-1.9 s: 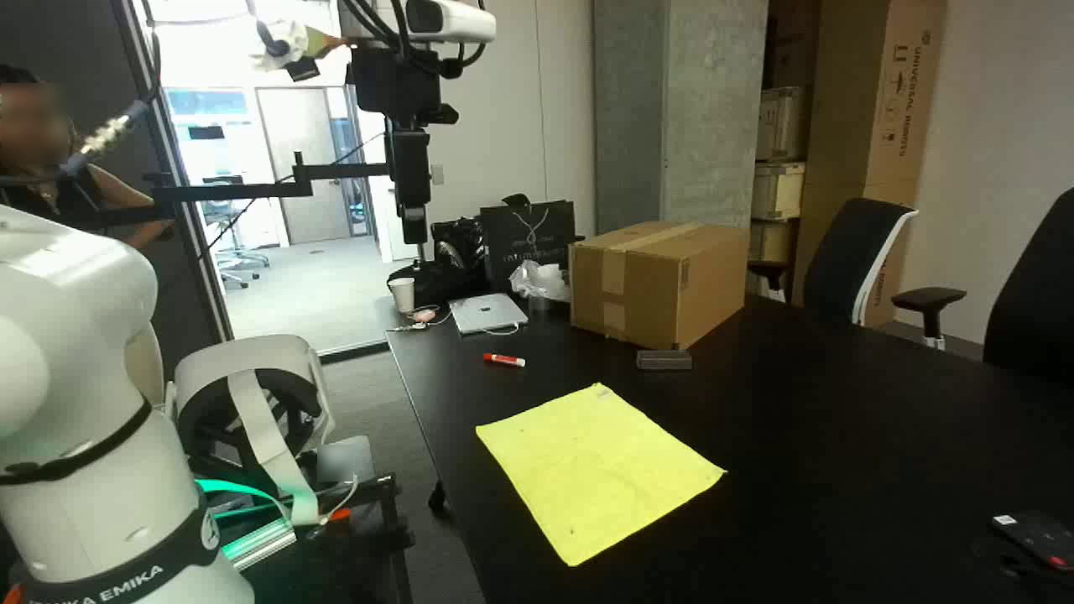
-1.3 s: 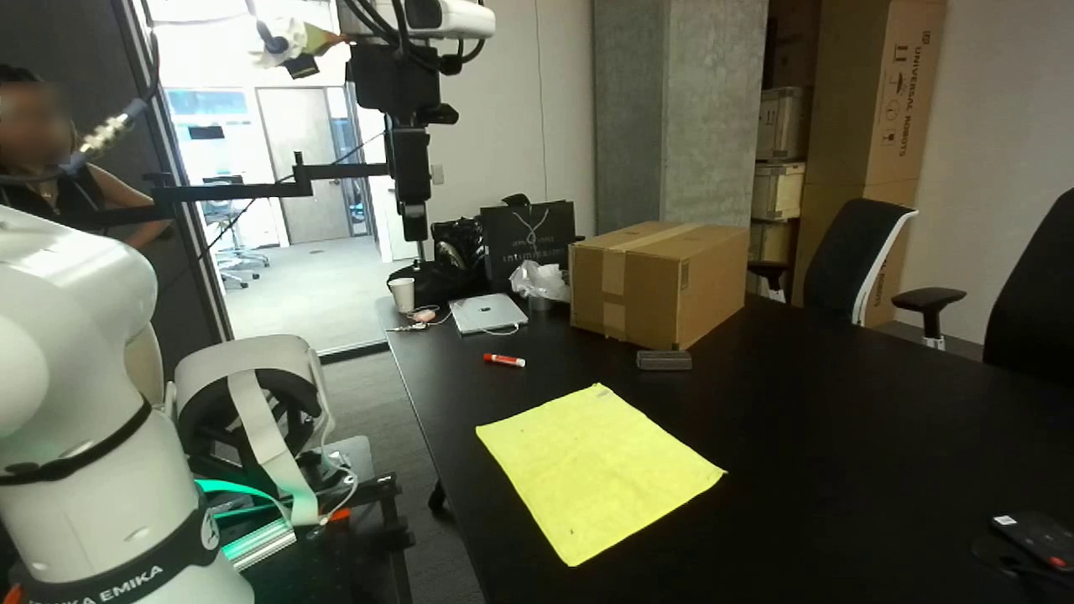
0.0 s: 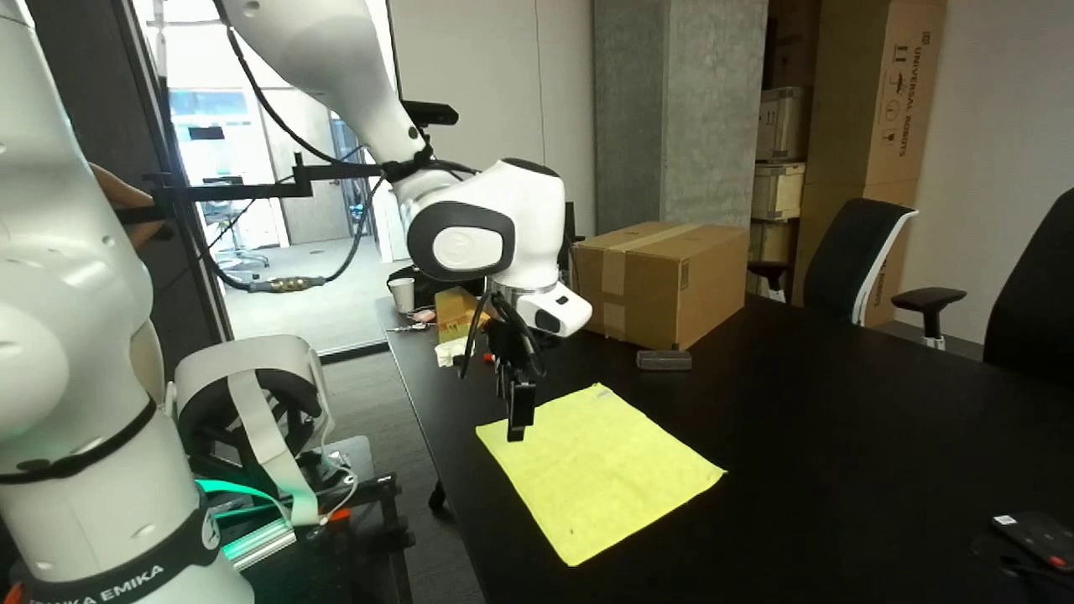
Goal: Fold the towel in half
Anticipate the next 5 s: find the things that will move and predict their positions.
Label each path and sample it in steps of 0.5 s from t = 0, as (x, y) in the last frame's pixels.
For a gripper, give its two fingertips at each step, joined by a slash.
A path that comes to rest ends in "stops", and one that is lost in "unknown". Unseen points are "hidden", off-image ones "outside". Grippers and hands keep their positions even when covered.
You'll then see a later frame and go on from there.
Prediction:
gripper: (516, 438)/(504, 399) (524, 474)/(521, 432) (536, 509)/(535, 463) (538, 532)/(533, 484) (551, 565)/(544, 513) (576, 571)/(568, 517) (586, 576)/(577, 523) (577, 562)/(571, 527) (547, 520)/(547, 516) (545, 500)/(545, 497) (600, 462)/(600, 460)

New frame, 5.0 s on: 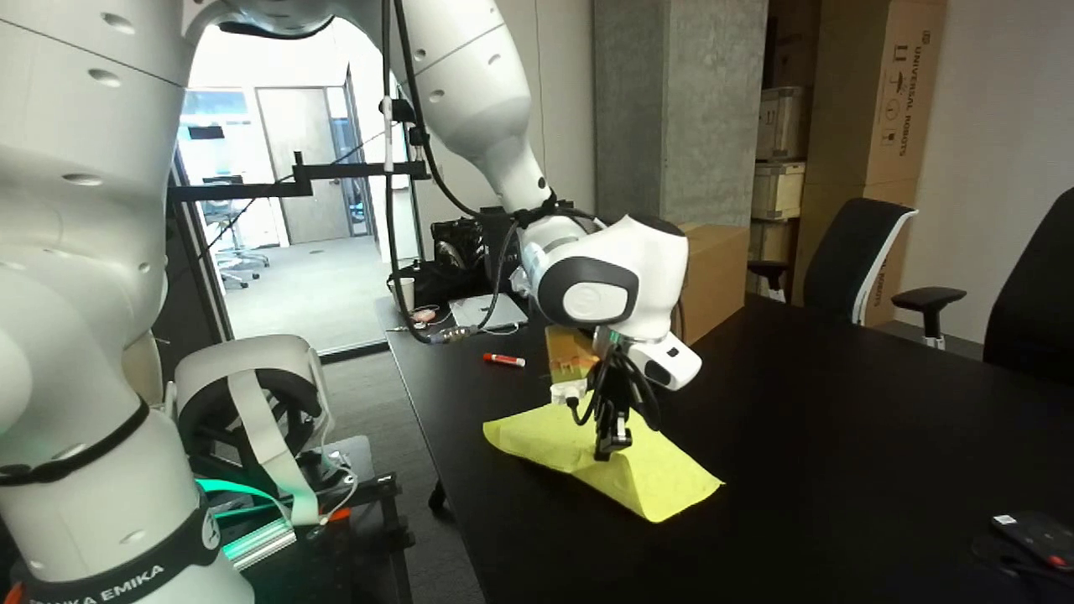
yellow towel: (604, 451) (614, 445) (621, 449) (636, 451) stops
gripper: (600, 462)/(600, 460) (644, 421)/(643, 419) (666, 445)/(665, 444) (718, 455)/(713, 444) (712, 440)/(697, 412) (625, 401)/(600, 377) (583, 398)/(555, 379) (561, 412)/(531, 395) (542, 428)/(509, 414) stops

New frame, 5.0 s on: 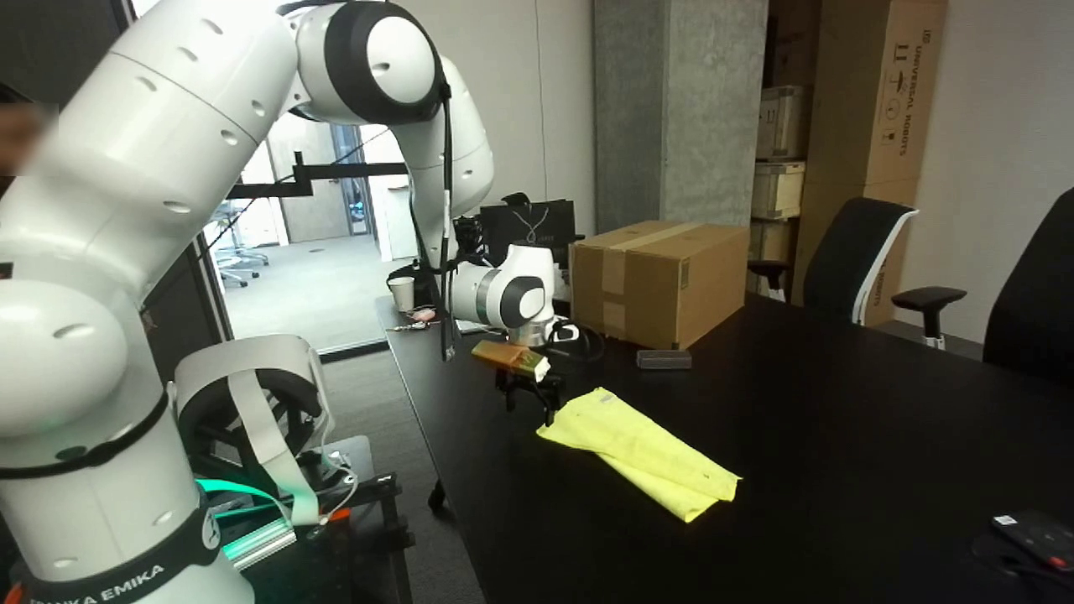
gripper: (549, 424)/(513, 411) (554, 423)/(517, 409) (548, 431)/(511, 414) (548, 437)/(511, 420) (558, 434)/(521, 417) (561, 441)/(524, 423) (566, 441)/(529, 424) (558, 440)/(541, 432) (548, 434)/(545, 433) (555, 425)/(552, 424) (578, 399)/(575, 399)

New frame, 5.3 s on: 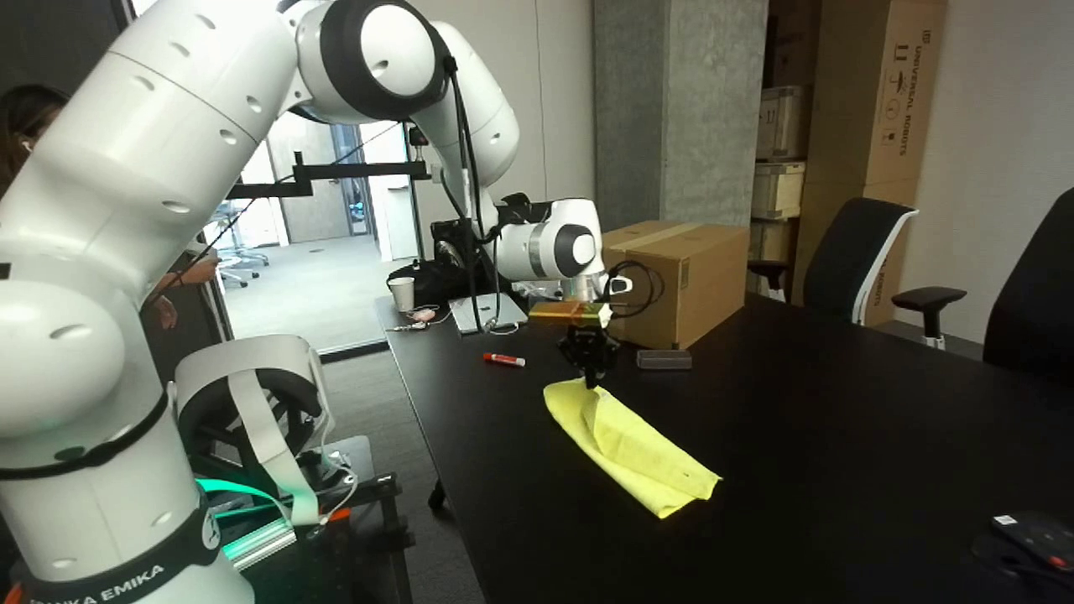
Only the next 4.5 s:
gripper: (596, 388)/(593, 388) (616, 379)/(612, 379) (603, 382)/(600, 383) (598, 371)/(596, 372) (612, 352)/(593, 359) (646, 331)/(606, 339) (670, 341)/(626, 342) (630, 348)/(596, 337) (573, 340)/(550, 322) (526, 307)/(508, 289)

